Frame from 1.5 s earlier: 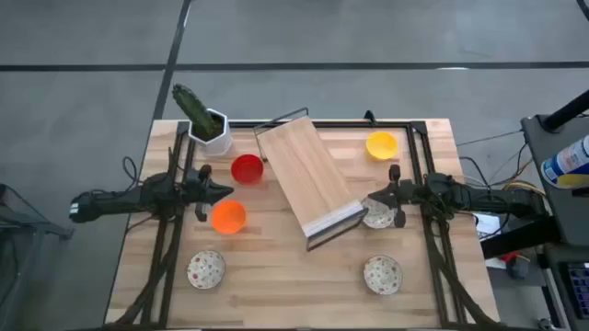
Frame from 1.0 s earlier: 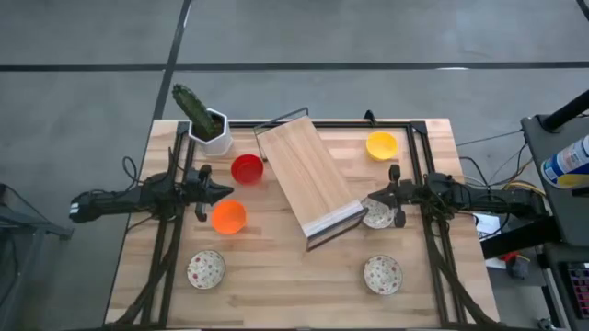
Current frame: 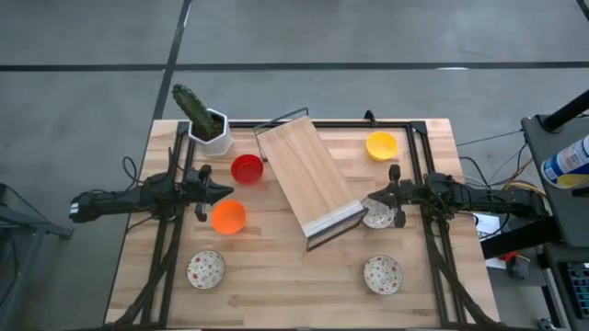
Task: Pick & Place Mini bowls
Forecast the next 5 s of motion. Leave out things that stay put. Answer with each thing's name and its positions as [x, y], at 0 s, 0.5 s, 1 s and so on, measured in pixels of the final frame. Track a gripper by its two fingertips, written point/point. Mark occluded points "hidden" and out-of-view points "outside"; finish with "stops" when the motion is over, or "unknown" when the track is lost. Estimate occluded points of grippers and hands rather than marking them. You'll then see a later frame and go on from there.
white floral bowl: [377, 211] [377, 211] [377, 211] [377, 211] [377, 211] [378, 211] [378, 211] [378, 211] [381, 212] [383, 203] [388, 186]
robot's right gripper: [367, 196]/[367, 196] [367, 196]/[367, 196] [368, 191]/[368, 191] [382, 164]/[382, 164] [390, 188]/[392, 188] [385, 200]/[392, 197] [390, 206]/[396, 203] [389, 209]/[392, 208] [391, 206]/[391, 206] [394, 201]/[394, 201] [402, 182]/[402, 182]

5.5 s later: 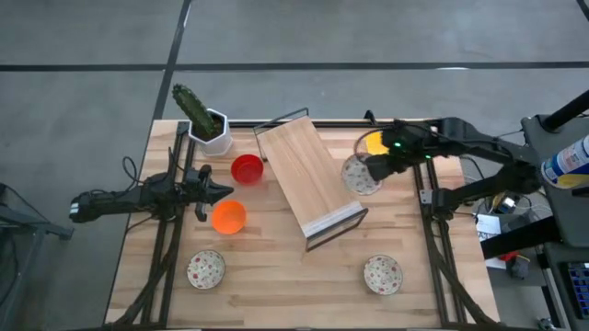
white floral bowl: [363, 174] [329, 188] [323, 196] stops
robot's right gripper: [375, 170]/[375, 170] [339, 181]/[340, 180] [333, 187]/[333, 187] [333, 189]/[334, 188] [333, 189]/[337, 186] [343, 189]/[347, 183] [367, 203]/[368, 197] [374, 214]/[375, 206] [385, 231]/[386, 222] [390, 257]/[392, 249] [389, 261]/[391, 254]

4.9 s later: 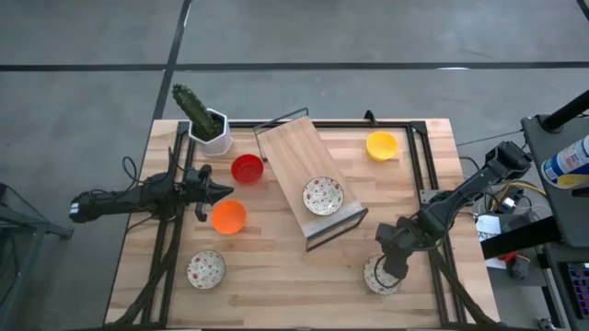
white floral bowl: [383, 275] [383, 274] [382, 274] [381, 273] [379, 258] [376, 244] [343, 203] [326, 193] stops
robot's right gripper: [389, 261]/[391, 254] [387, 261]/[390, 256] [386, 261]/[388, 258] [389, 265]/[389, 265] [389, 266]/[389, 266] [387, 231]/[387, 231] [354, 192]/[354, 192] [336, 181]/[336, 181] stops

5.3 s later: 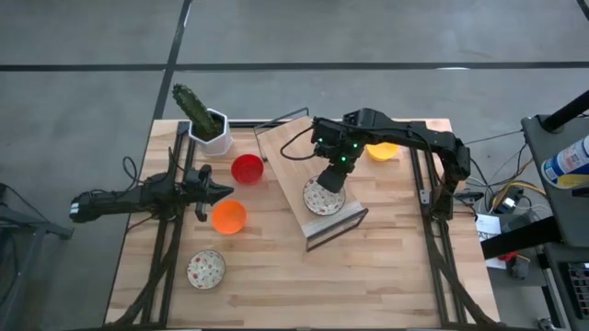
robot's left gripper: [233, 191]/[233, 191] [233, 191]/[233, 191] [233, 191]/[233, 191] [225, 173]/[225, 173] [221, 167]/[221, 167] [221, 168]/[218, 167] [220, 198]/[220, 202] [215, 231]/[218, 237] [210, 245]/[212, 253] [206, 250]/[209, 257] [206, 250]/[208, 256]
robot's right gripper: [332, 182]/[332, 182] [332, 184]/[334, 180] [330, 175]/[334, 170] [313, 162]/[317, 158] [310, 166]/[312, 162] [311, 166]/[312, 164] [313, 176]/[313, 174] stops

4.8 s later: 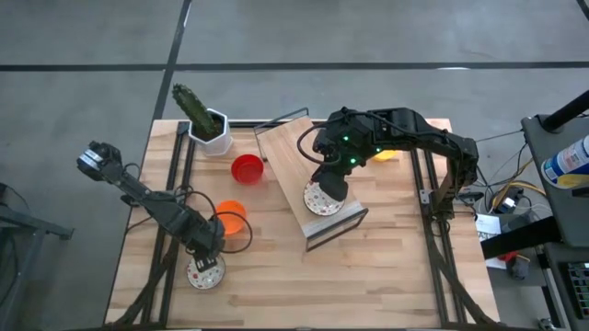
white floral bowl: [206, 269] [209, 269] [212, 269] [223, 265] [253, 215] [290, 193] [316, 185] [320, 189] [324, 191] stops
robot's left gripper: [205, 249]/[207, 256] [205, 251]/[207, 257] [208, 257]/[209, 258] [219, 254]/[219, 254] [246, 207]/[246, 207] [281, 184]/[281, 184] [313, 173]/[313, 173] [310, 184]/[311, 184] stops
robot's right gripper: [313, 180]/[313, 178] [313, 180]/[313, 178] [313, 180]/[313, 178] [315, 177]/[315, 175] [338, 143]/[339, 141] [356, 135]/[357, 133] [371, 133]/[372, 131] [375, 138]/[377, 136] [372, 139]/[373, 138] stops

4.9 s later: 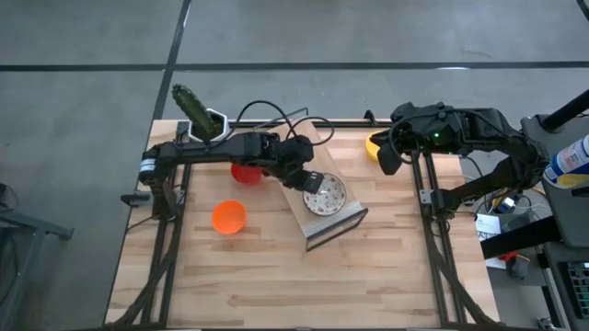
robot's left gripper: [309, 185]/[311, 185] [309, 184]/[312, 186] [307, 188]/[313, 191] [302, 191]/[308, 194] [284, 191]/[289, 195] [241, 187]/[246, 193] [216, 200]/[221, 206] [215, 208]/[220, 212] [216, 207]/[221, 211] stops

